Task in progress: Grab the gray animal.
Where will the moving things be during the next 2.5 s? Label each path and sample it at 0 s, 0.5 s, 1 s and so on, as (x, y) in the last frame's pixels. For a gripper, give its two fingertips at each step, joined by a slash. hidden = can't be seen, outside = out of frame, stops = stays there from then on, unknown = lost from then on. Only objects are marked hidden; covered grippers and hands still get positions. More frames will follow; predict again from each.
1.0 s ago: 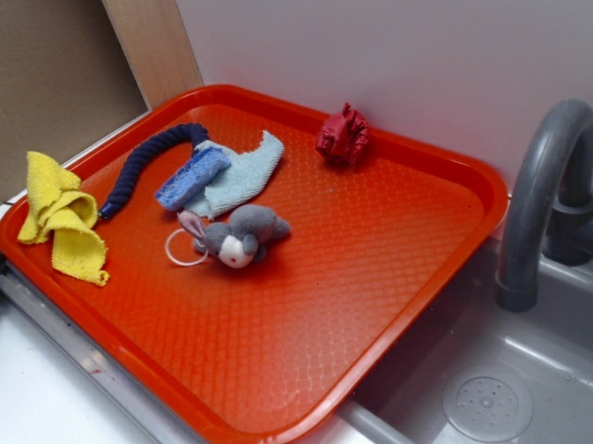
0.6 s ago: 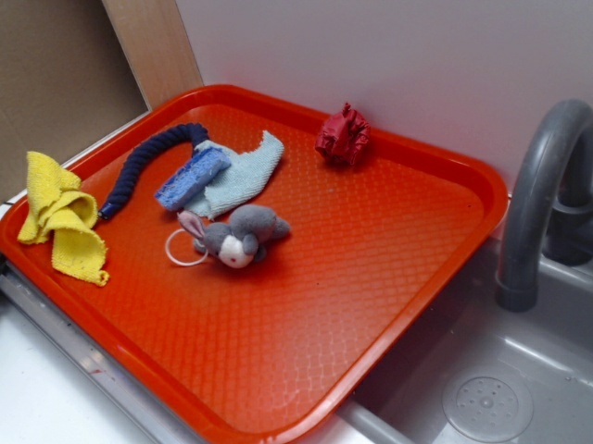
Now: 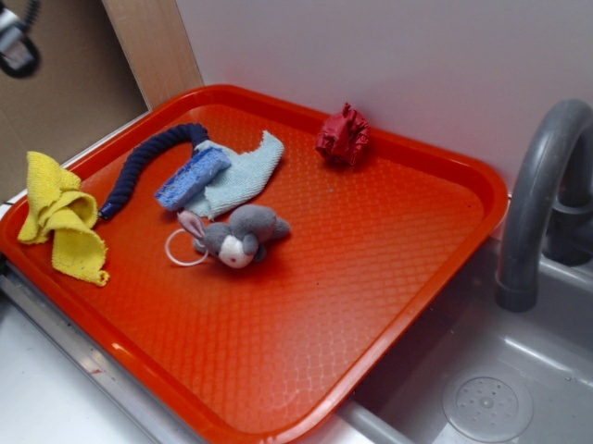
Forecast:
gray plush bunny: (237, 235) (237, 235) (237, 235) (241, 236) (258, 240) (201, 152)
robot's right gripper: (11, 47)/(37, 71) (128, 150)/(146, 193) (205, 188)/(232, 231) (248, 220)/(275, 267) (267, 240)/(287, 276) (204, 129)/(231, 147)

